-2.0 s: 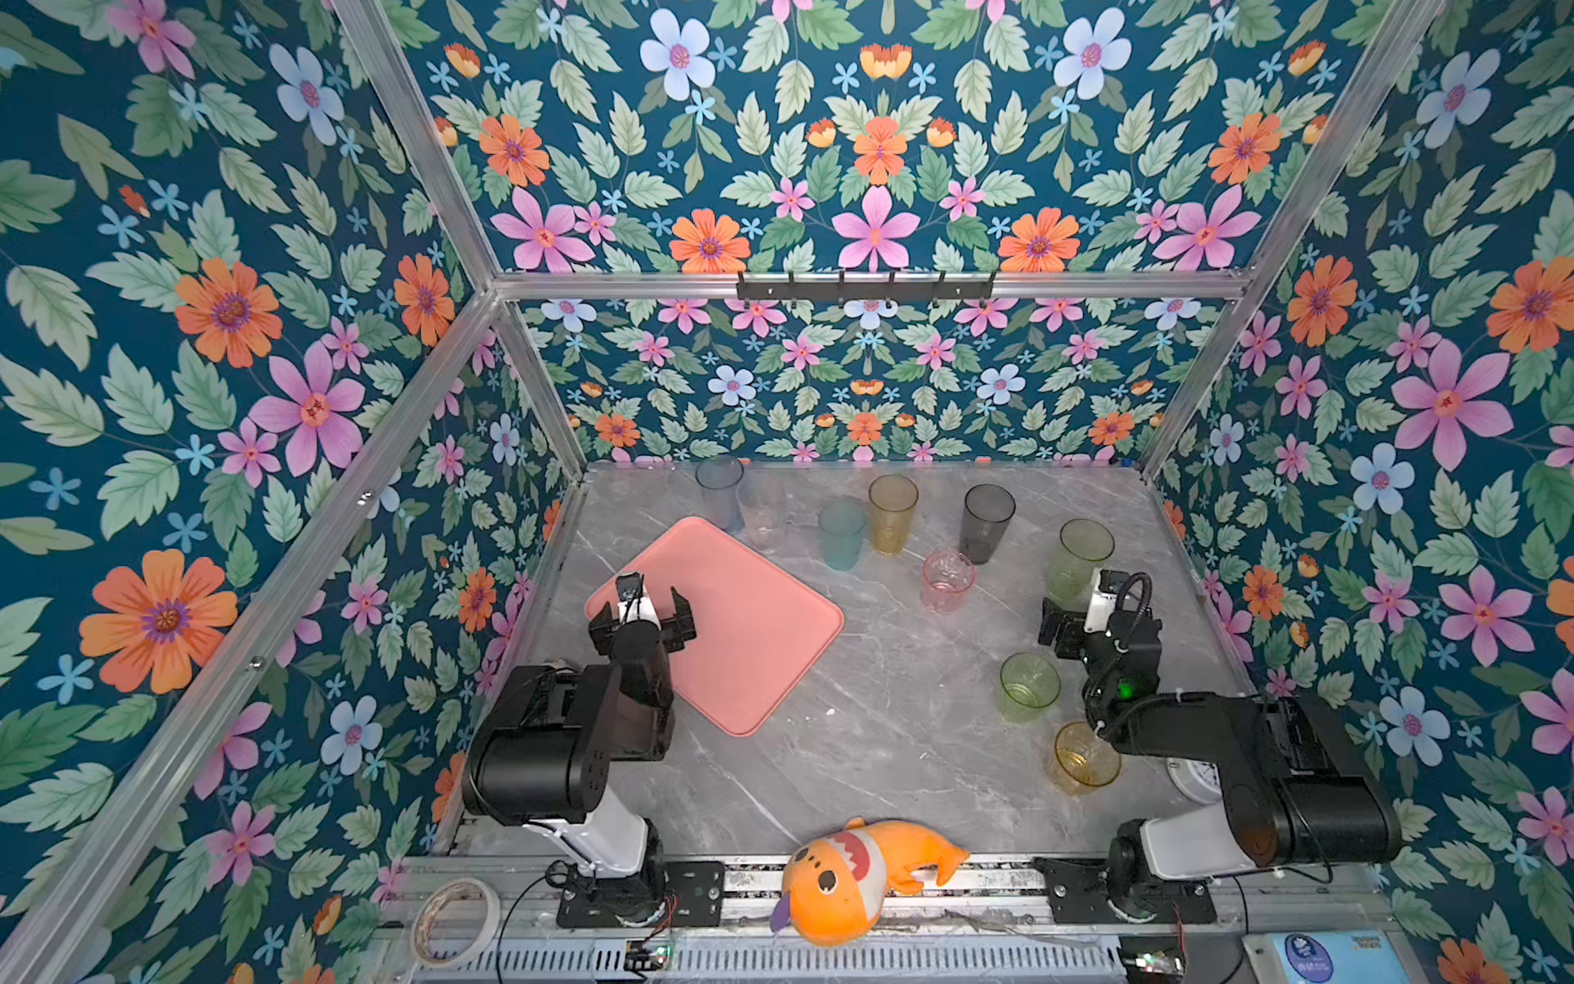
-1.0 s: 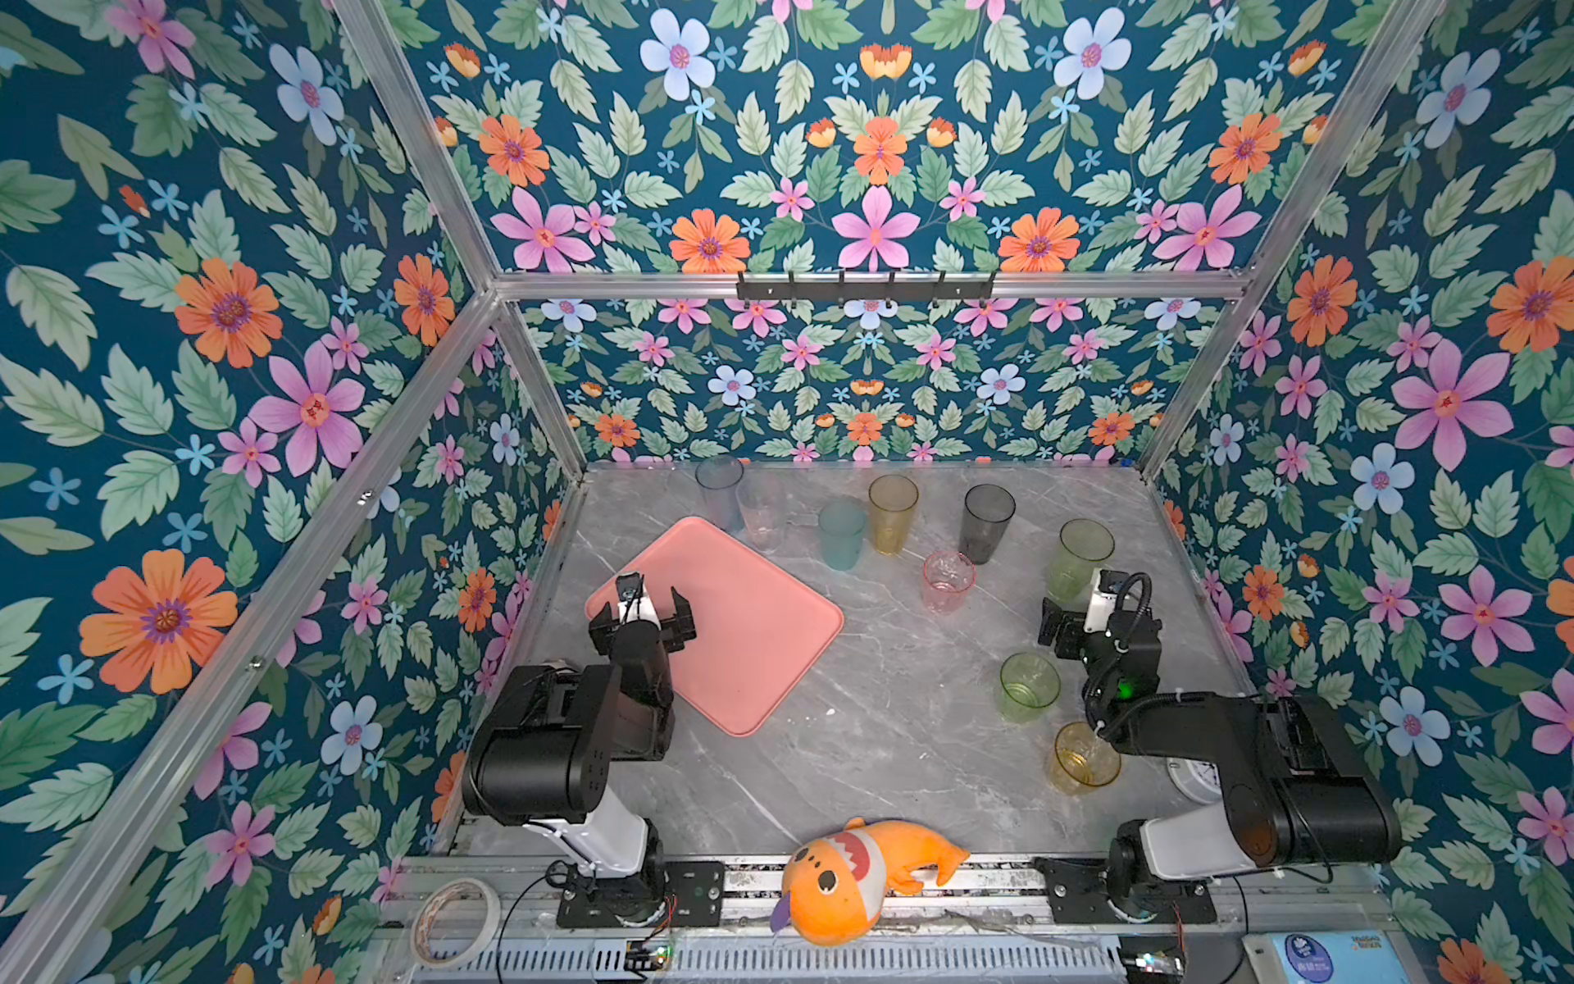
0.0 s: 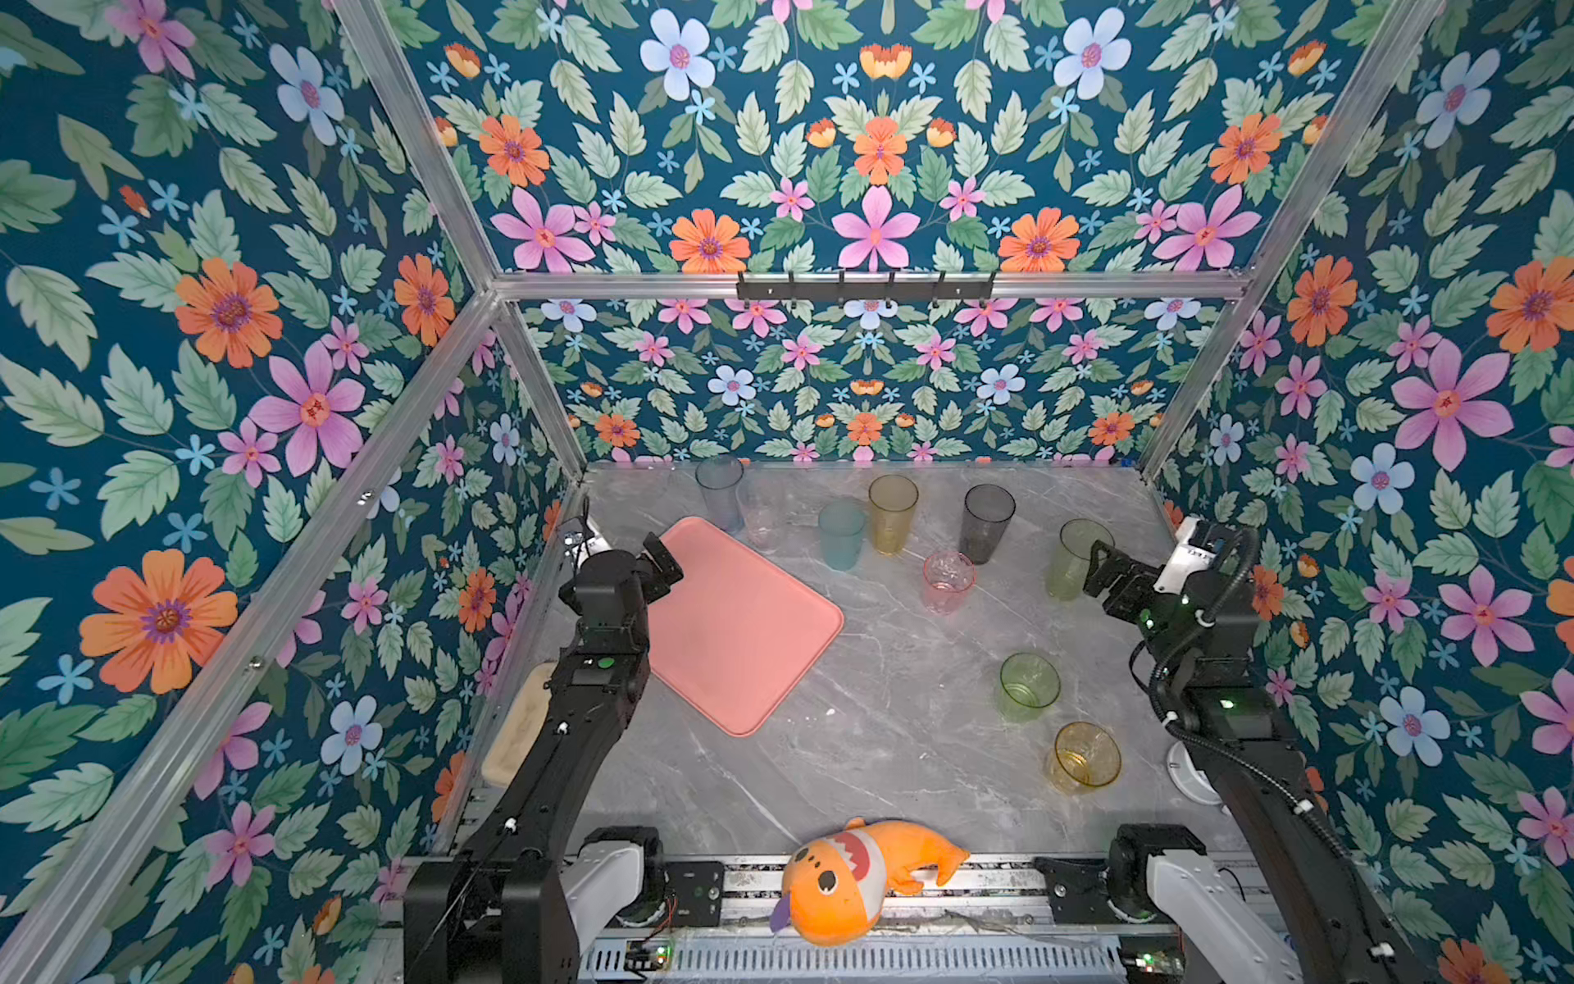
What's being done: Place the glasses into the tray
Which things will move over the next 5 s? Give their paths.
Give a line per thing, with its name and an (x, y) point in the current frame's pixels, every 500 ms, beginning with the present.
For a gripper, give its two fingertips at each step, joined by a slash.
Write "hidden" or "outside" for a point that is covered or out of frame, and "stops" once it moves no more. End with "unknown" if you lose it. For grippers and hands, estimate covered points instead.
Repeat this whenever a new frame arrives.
pink tray: (716, 622) (716, 622) (716, 622) (716, 622) (716, 622) (730, 632) (756, 644) (794, 657) (814, 662) stops
robot's left gripper: (592, 568)/(649, 536) (688, 582)/(748, 569) (730, 625)/(789, 621) (741, 677)/(790, 677) (763, 703)/(805, 706) (795, 716)/(837, 720) (846, 714)/(886, 717) (900, 718)/(940, 719) (932, 712)/(973, 712) (929, 671)/(972, 671) (726, 649)/(774, 635)
robot's right gripper: (1097, 544)/(1158, 568) (1048, 583)/(1088, 615) (966, 611)/(1004, 631) (904, 616)/(948, 627) (919, 607)/(963, 614) (939, 610)/(985, 616) (942, 616)/(988, 622) (960, 616)/(1008, 625) (972, 620)/(1020, 630) (972, 622)/(1020, 631) (954, 621)/(1002, 630)

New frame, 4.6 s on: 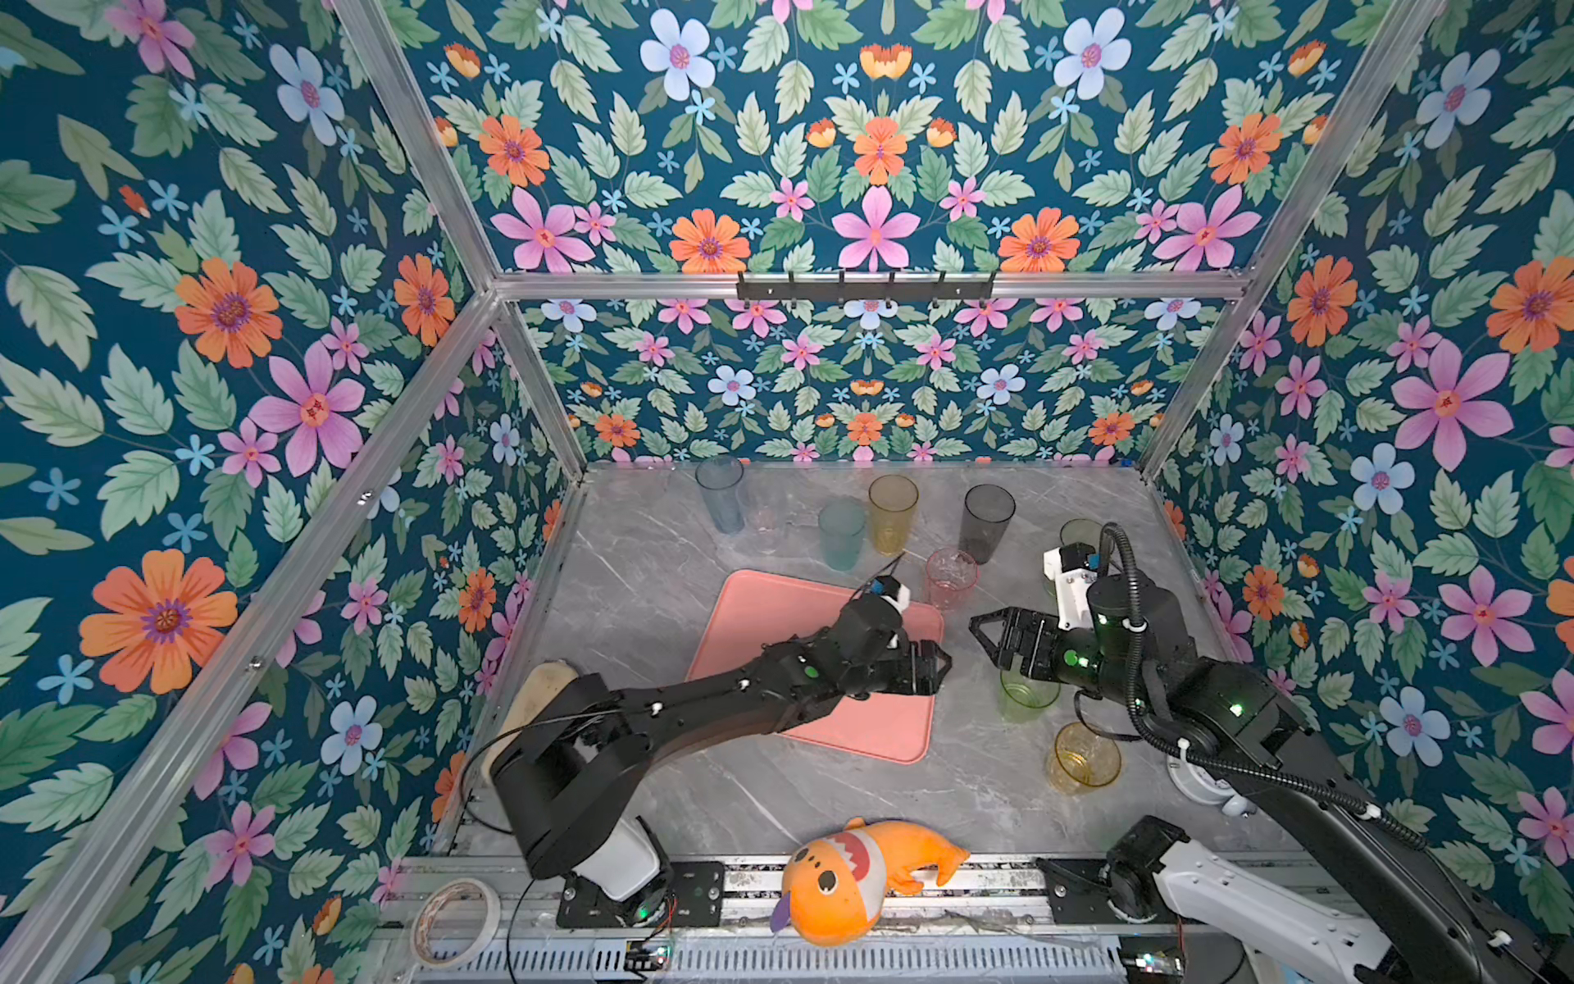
pink tray: (814, 662) (814, 662) (814, 662) (822, 662) (841, 662) (858, 664) stops
robot's left gripper: (903, 659)/(947, 660) (699, 662)/(749, 645) (668, 696)/(723, 672) (685, 699)/(735, 676) (707, 705)/(756, 684) (731, 720)/(781, 701) (702, 637)/(760, 620) (718, 617)/(747, 612) (736, 644)/(746, 643) (736, 670)/(741, 669) (716, 626)/(751, 620)
robot's right gripper: (971, 622)/(1019, 632) (948, 622)/(995, 630) (935, 622)/(982, 630) stops

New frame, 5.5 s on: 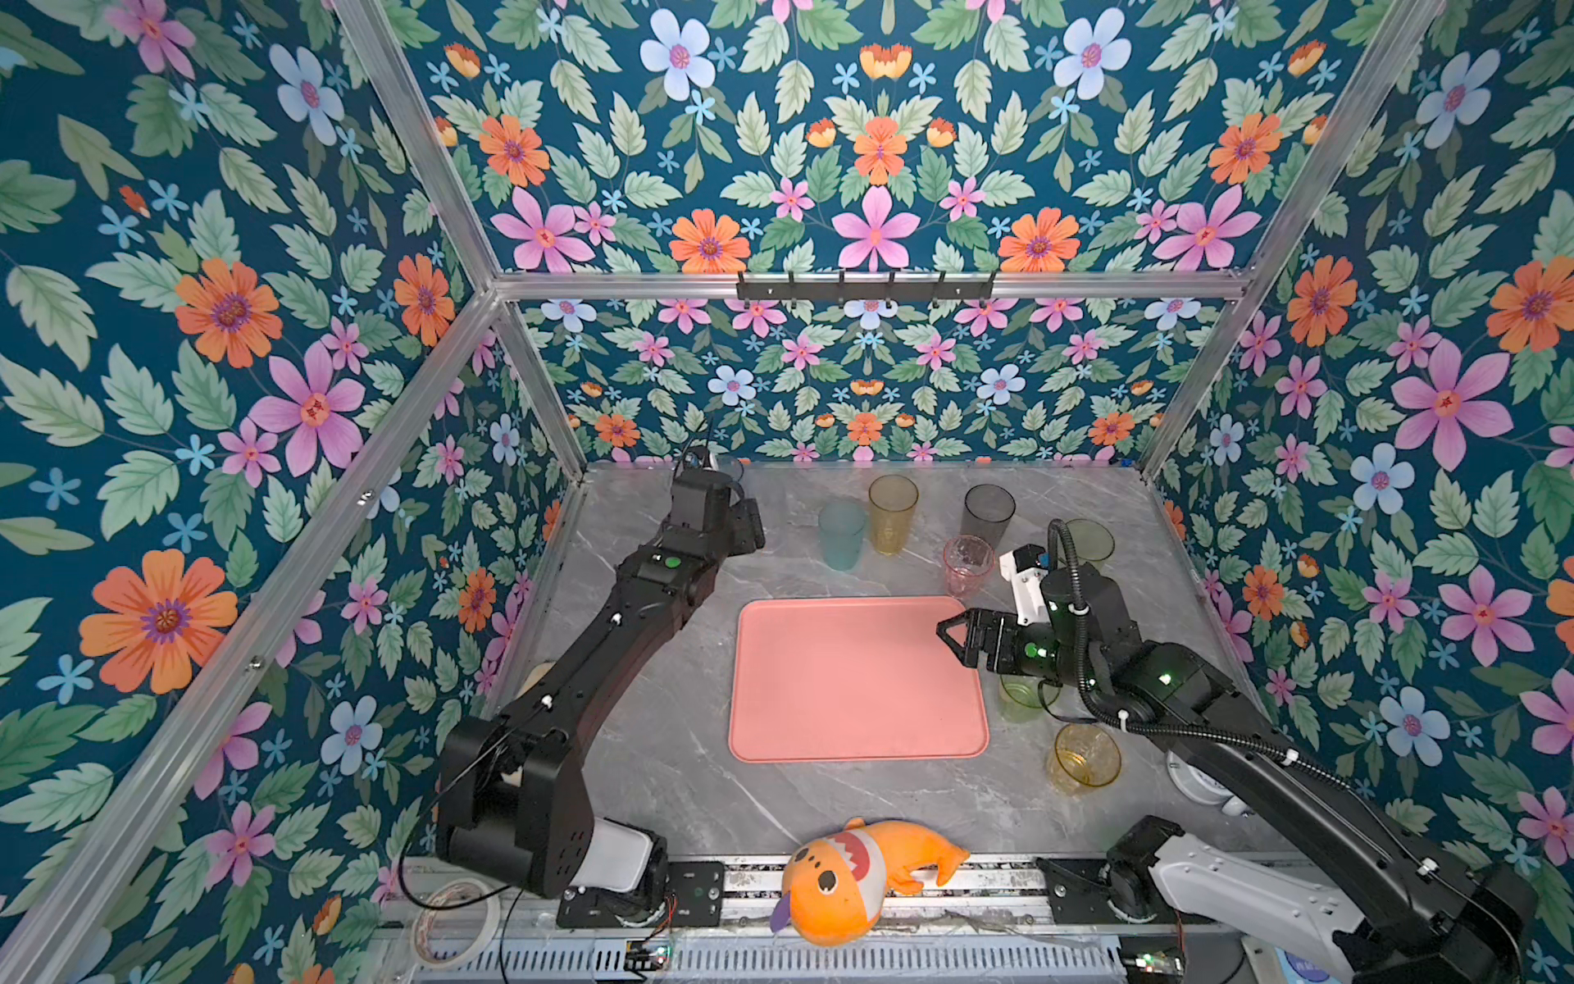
clear glass: (765, 512) (765, 512) (765, 512) (766, 512) (767, 514) (763, 537) (758, 566) (760, 604) stops
robot's left gripper: (705, 517)/(751, 508) (705, 497)/(744, 482) (718, 500)/(750, 487) (731, 502)/(745, 497) (739, 506)/(740, 505) (734, 505)/(735, 505) (726, 552)/(728, 552) (730, 585)/(732, 585) stops

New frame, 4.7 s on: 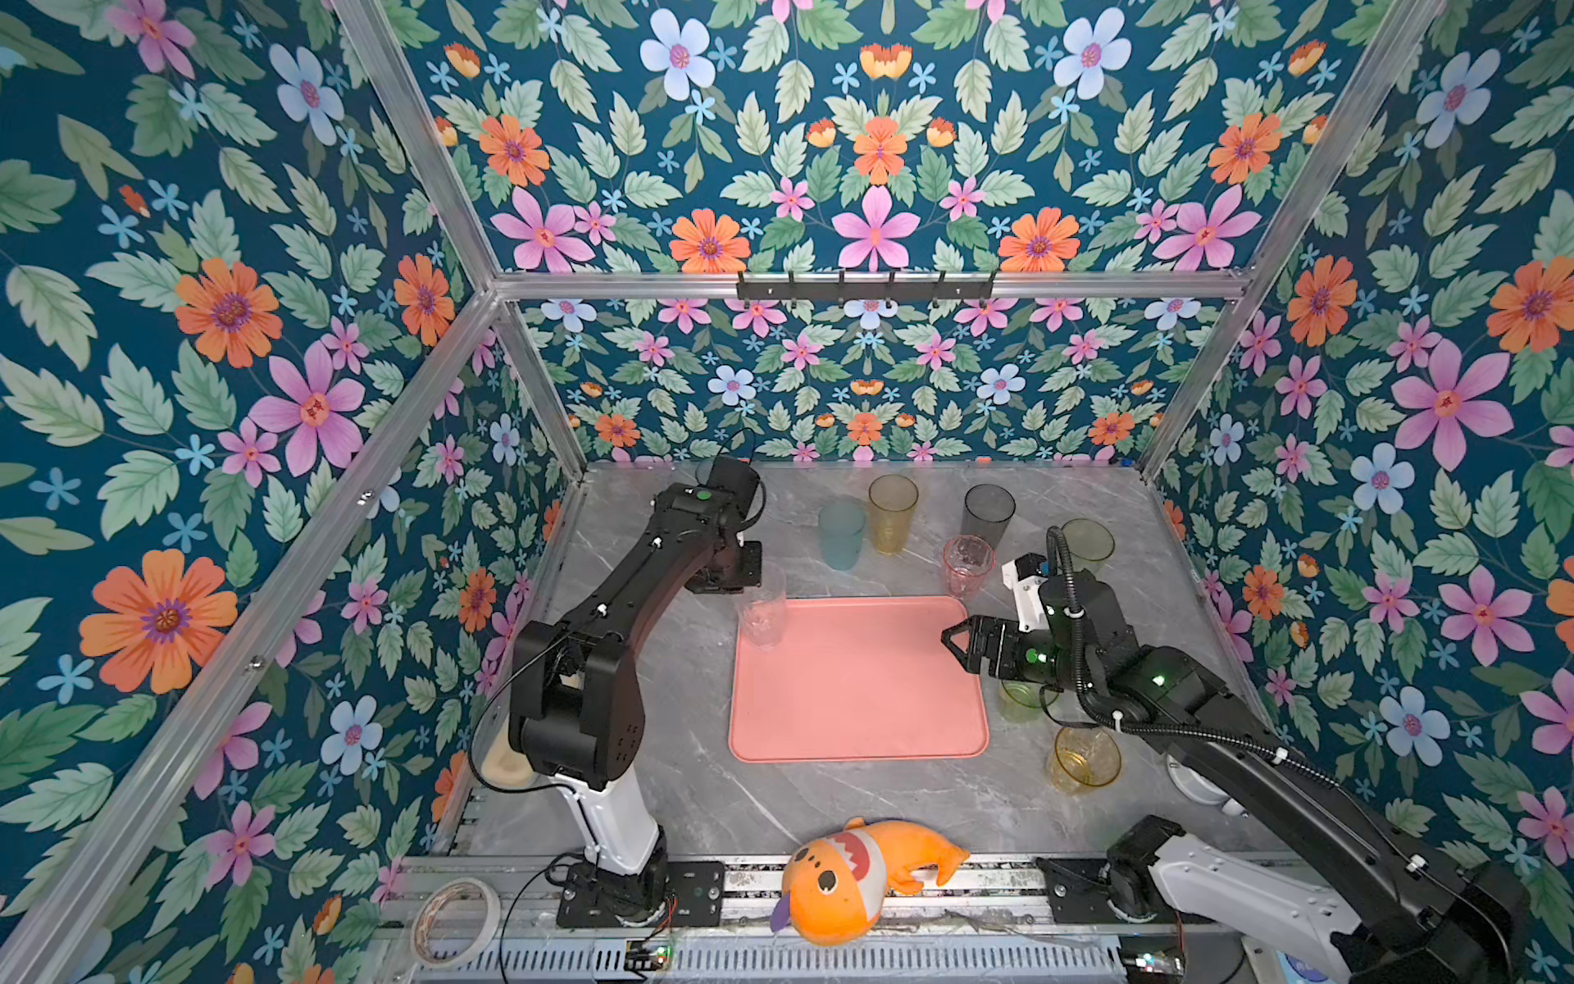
robot's left gripper: (735, 586)/(737, 586) (734, 588)/(743, 587) (731, 571)/(749, 570) (702, 505)/(736, 501) (667, 474)/(706, 463) (665, 473)/(700, 461) (674, 481)/(704, 471) (684, 485)/(704, 478) (691, 484)/(700, 480) stops

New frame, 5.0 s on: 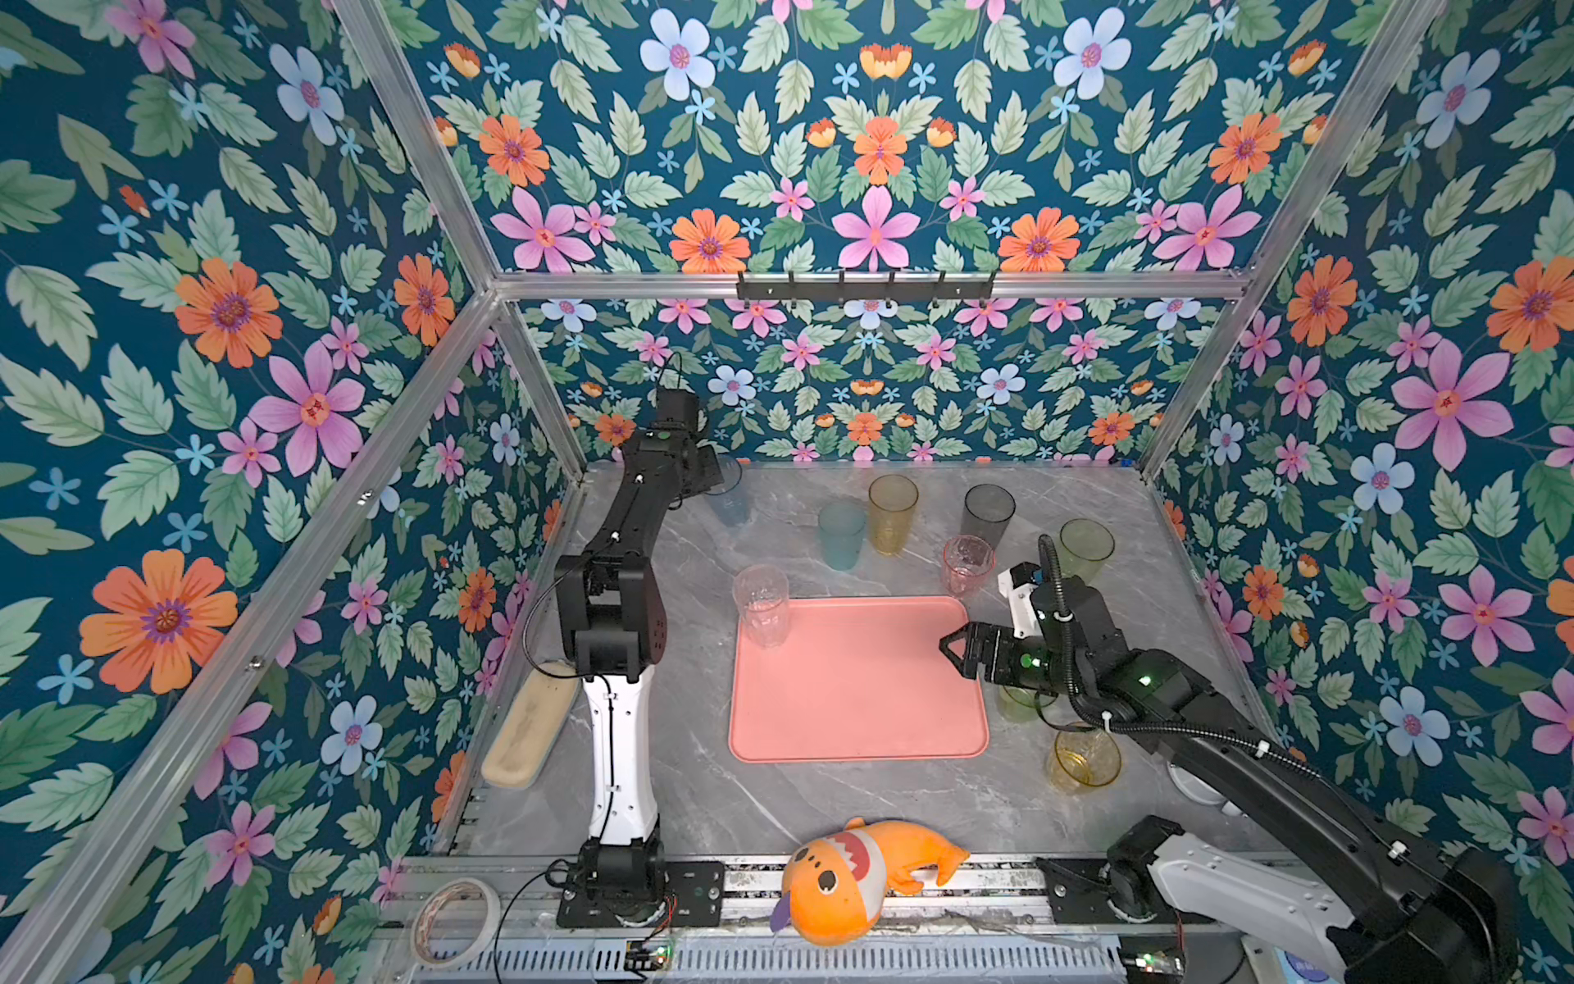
blue glass: (725, 492) (719, 481) (704, 492) (692, 522) (684, 570) (693, 626) (734, 667) (750, 660) stops
robot's left gripper: (696, 479)/(698, 479) (689, 470)/(691, 469) (675, 474)/(677, 473) (652, 506)/(654, 506) (649, 560)/(652, 559) (659, 620)/(662, 620) (705, 657)/(708, 657) (724, 649)/(726, 649) (732, 647)/(734, 647) stops

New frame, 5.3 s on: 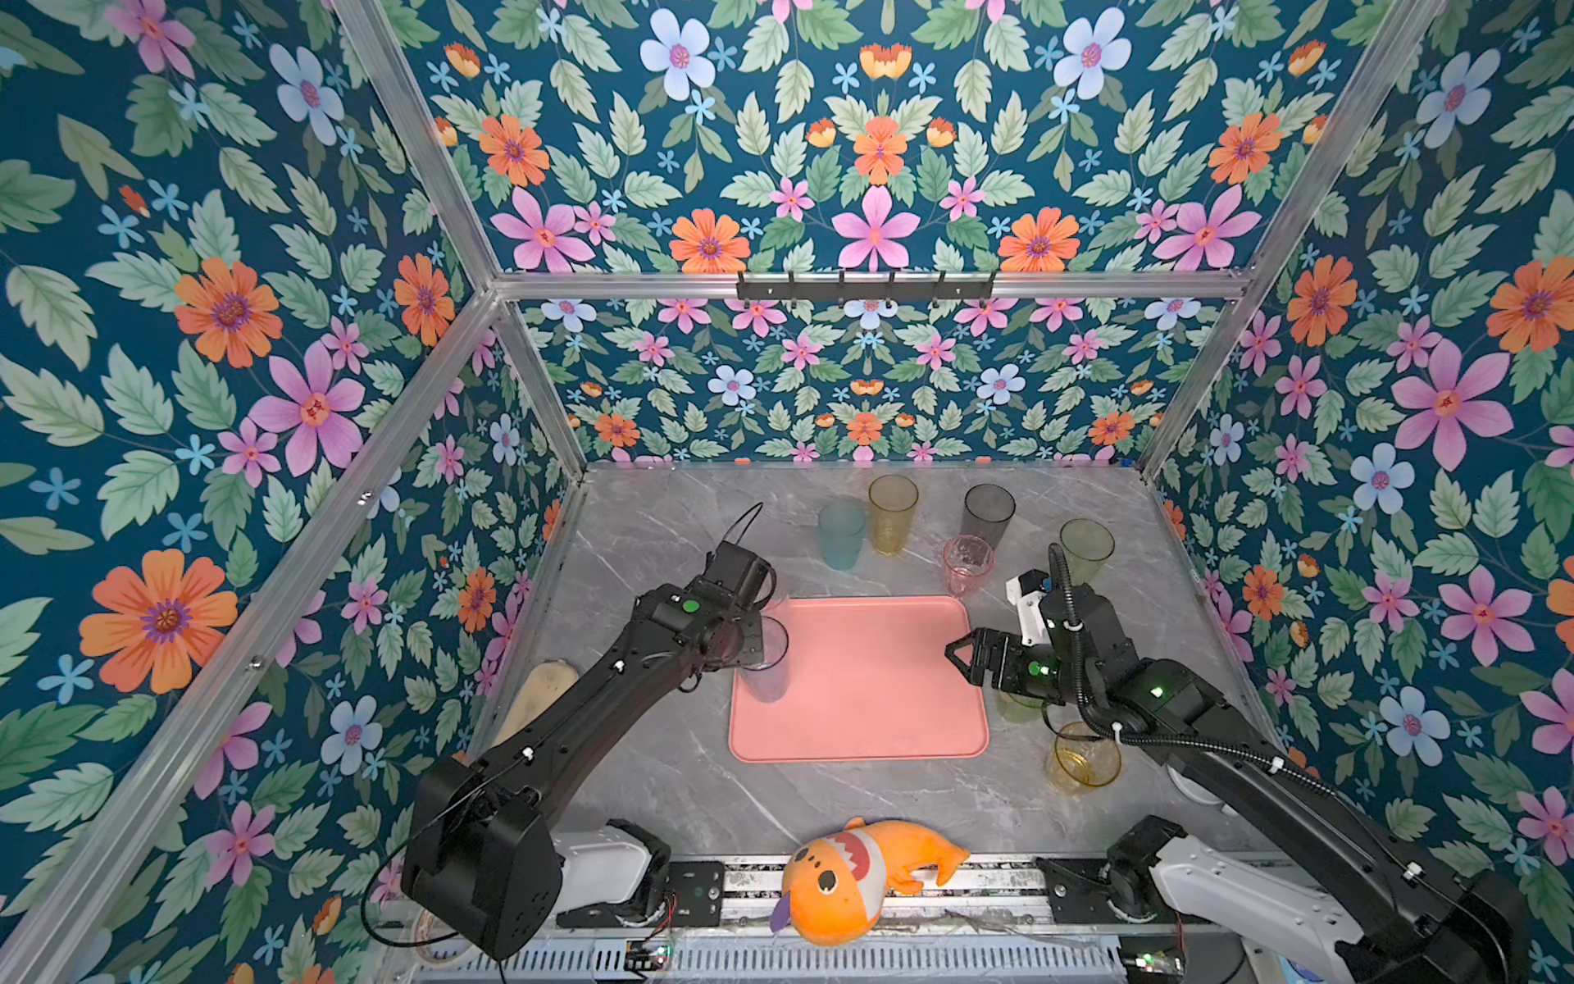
robot's left gripper: (727, 647)/(742, 645) (722, 629)/(739, 627) (717, 578)/(741, 576) (754, 520)/(777, 518) (787, 481)/(811, 480) (788, 490)/(811, 488) (795, 506)/(818, 505) (800, 513)/(822, 512) (809, 513)/(823, 512) (814, 513)/(817, 513) (805, 499)/(806, 499)

